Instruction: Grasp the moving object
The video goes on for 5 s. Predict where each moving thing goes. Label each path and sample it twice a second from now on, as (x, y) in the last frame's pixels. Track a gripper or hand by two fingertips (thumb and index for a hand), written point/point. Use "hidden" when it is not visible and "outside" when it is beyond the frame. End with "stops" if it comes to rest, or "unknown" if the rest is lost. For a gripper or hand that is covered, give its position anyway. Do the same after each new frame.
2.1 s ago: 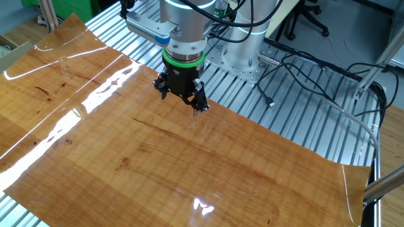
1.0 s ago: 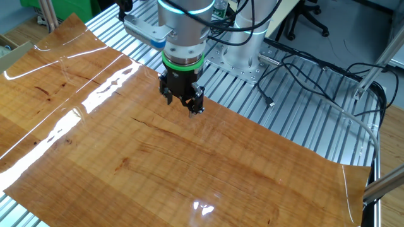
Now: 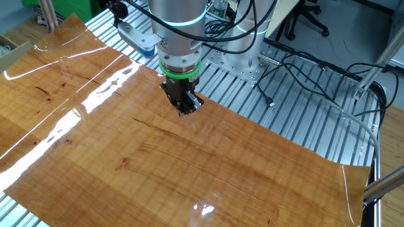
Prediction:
gripper: (183, 116)/(183, 116) (189, 126)/(189, 126) (191, 138)/(191, 138) (189, 148)/(189, 148) (185, 155)/(185, 155) (185, 154)/(185, 154) (184, 155)/(184, 155) (185, 155)/(185, 155) (184, 155)/(184, 155) (185, 159)/(185, 159) (183, 172)/(183, 171)

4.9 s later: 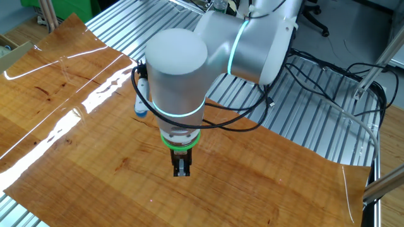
gripper: (183, 170)/(183, 170) (184, 180)/(185, 175) (183, 191)/(190, 176) (176, 202)/(196, 176) (179, 210)/(200, 183) (181, 211)/(201, 183) (183, 212)/(200, 183) (187, 208)/(200, 183) (198, 185)/(209, 163) (202, 176)/(211, 155) (202, 171)/(212, 151)

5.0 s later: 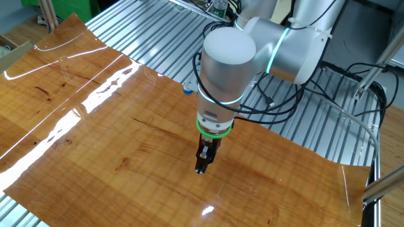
toy car with yellow wheels: hidden hidden hidden hidden hidden hidden hidden hidden hidden (14, 49) (24, 66)
human hand on the left: outside outside outside outside outside outside outside outside outside (11, 46)/(6, 52) (22, 62)/(17, 68)
gripper: (202, 171)/(212, 151) (202, 178)/(212, 157) (199, 189)/(209, 167) (199, 194)/(204, 171) (197, 193)/(195, 174) (191, 189)/(185, 171) (184, 185)/(175, 168) (168, 177)/(157, 162) (157, 170)/(144, 157) stops

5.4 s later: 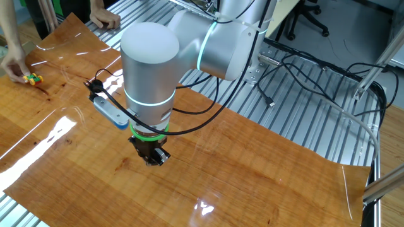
gripper: (149, 164)/(149, 164) (149, 164)/(149, 164) (149, 164)/(149, 164) (149, 164)/(149, 164) (145, 157)/(142, 153) (133, 151)/(123, 137) (119, 140)/(113, 125) (108, 136)/(108, 119) (99, 133)/(108, 113) (93, 129)/(109, 113) (93, 130)/(107, 119)

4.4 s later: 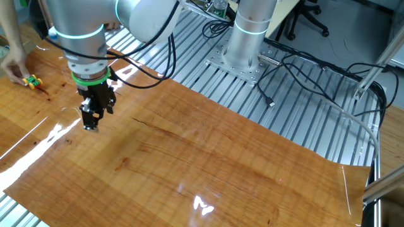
toy car with yellow wheels: (32, 82) (29, 85) (26, 88) (23, 90) (29, 90) (31, 92) (38, 98) (49, 105) (51, 107) hidden hidden
human hand on the left: (29, 78)/(25, 84) (26, 80)/(21, 87) (22, 83)/(17, 90) (20, 85)/(15, 92) (25, 85)/(18, 90) (27, 87)/(21, 92) outside outside outside outside (72, 96)/(67, 103)
gripper: (94, 130)/(109, 113) (94, 129)/(107, 118) stops

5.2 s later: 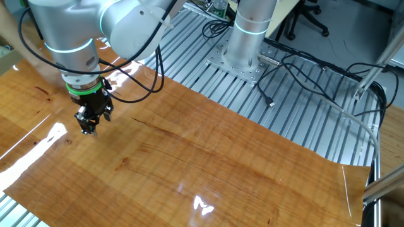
toy car with yellow wheels: hidden hidden hidden (99, 126) (105, 127) (115, 132) (124, 133) (130, 136) (136, 136) (140, 136) (143, 135)
human hand on the left: (72, 84)/(66, 88) (74, 83)/(68, 86) (39, 63)/(29, 70) (11, 7)/(3, 14) outside outside outside outside outside outside outside
gripper: (94, 133)/(106, 121) (94, 133)/(106, 121) (95, 135)/(107, 122) (96, 135)/(110, 120) (106, 137)/(113, 125) (114, 137)/(119, 128) (124, 139)/(128, 129) (130, 142)/(132, 132) (139, 141)/(137, 130) (146, 139)/(140, 130) (151, 138)/(144, 130)

